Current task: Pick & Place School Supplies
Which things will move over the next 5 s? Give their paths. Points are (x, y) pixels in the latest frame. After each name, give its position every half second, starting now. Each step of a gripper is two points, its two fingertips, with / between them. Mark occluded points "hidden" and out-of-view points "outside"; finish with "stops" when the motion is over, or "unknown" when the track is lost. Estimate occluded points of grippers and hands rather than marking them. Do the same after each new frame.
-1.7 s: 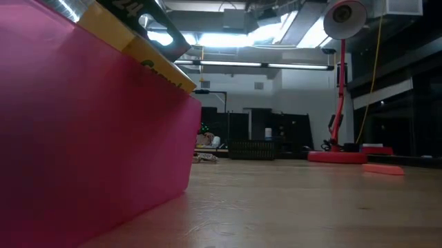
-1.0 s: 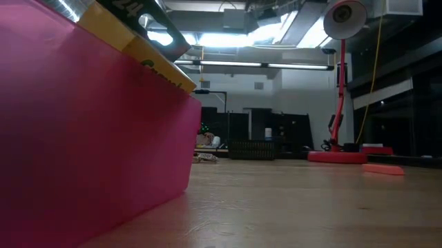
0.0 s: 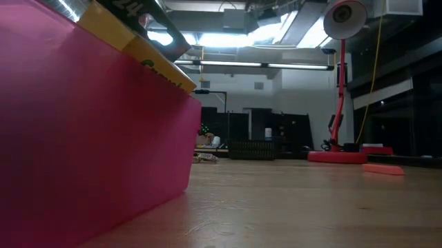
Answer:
orange eraser: (383, 169) (383, 169) (383, 169) (383, 169) (383, 169) (383, 169) (383, 169) (298, 165) (277, 165) stops
right gripper: outside outside outside (334, 33)/(381, 40) (368, 143)/(379, 146) (389, 157)/(399, 162) (399, 164)/(405, 168) (298, 156)/(307, 161) (274, 110)/(280, 112) (272, 120)/(278, 123) (271, 130)/(275, 133)

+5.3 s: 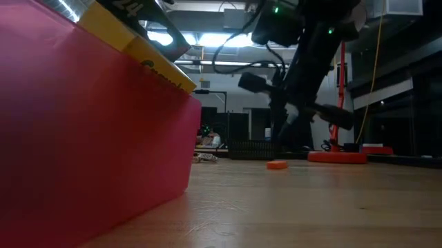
right gripper: (273, 142)/(277, 144) (276, 152)/(282, 154) (271, 154)/(283, 158) (266, 153)/(282, 159) (271, 156)/(284, 163) (269, 153)/(282, 160) (267, 153)/(281, 161) (268, 155)/(283, 163) (277, 165)/(294, 169) (280, 163)/(288, 166) (275, 157)/(280, 160)

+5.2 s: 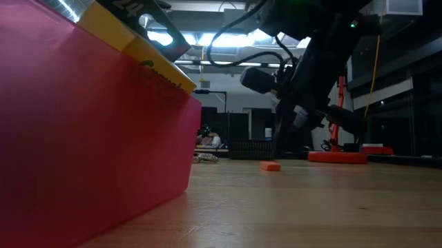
orange eraser: (270, 166) (270, 166) (270, 165) (272, 162) (269, 166) (264, 166) stops
right gripper: (274, 155)/(278, 158) (262, 148)/(277, 155) (261, 153)/(276, 159) (266, 166)/(280, 172) (274, 165)/(288, 171) (255, 152)/(271, 168) (253, 157)/(272, 168) (258, 161)/(272, 166) (265, 159)/(272, 161) (262, 155)/(274, 158) (257, 151)/(275, 155)

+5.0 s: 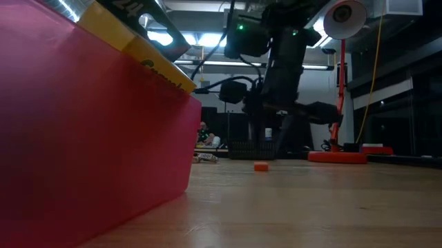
orange eraser: (261, 167) (262, 167) (266, 167) (235, 103) hidden hidden hidden hidden hidden hidden hidden
right gripper: (257, 151)/(276, 154) (253, 165)/(274, 168) (258, 168)/(274, 170) (228, 101)/(242, 105) outside outside outside outside outside outside outside

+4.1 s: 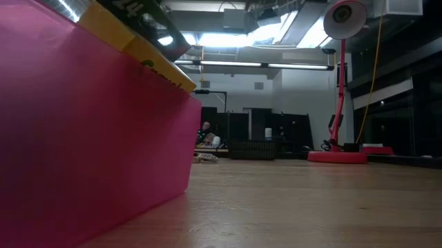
yellow-handled scissors with patterned blades: (197, 158) (197, 158) (197, 158) (197, 158) (197, 158) (197, 157) (202, 145) (218, 115) (246, 104) (250, 119) (250, 126)
left gripper: outside outside outside (153, 128)/(168, 129) (170, 149)/(184, 150) (178, 157)/(188, 158) (188, 146)/(194, 146) (204, 116)/(210, 115) (240, 105)/(246, 103) (245, 120)/(250, 118) (244, 129)/(249, 126)

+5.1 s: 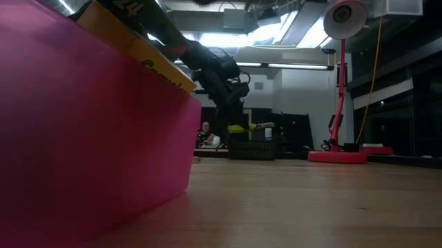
yellow-handled scissors with patterned blades: (250, 127) (250, 136) (250, 144) (250, 151) stops
yellow-handled scissors with pinkish blades: (181, 159) (181, 159) (181, 159) (181, 159) (181, 159) (181, 159) (181, 159) (181, 159) (191, 141) (232, 85) (239, 121)
left gripper: (244, 130)/(249, 127) (243, 130)/(249, 128) (242, 131)/(250, 128) (229, 131)/(239, 129) (180, 132)/(192, 132) (161, 143)/(175, 144) (166, 156)/(180, 156) (171, 160)/(177, 160) (182, 143)/(187, 142) (231, 85)/(236, 83) (235, 123)/(239, 121)

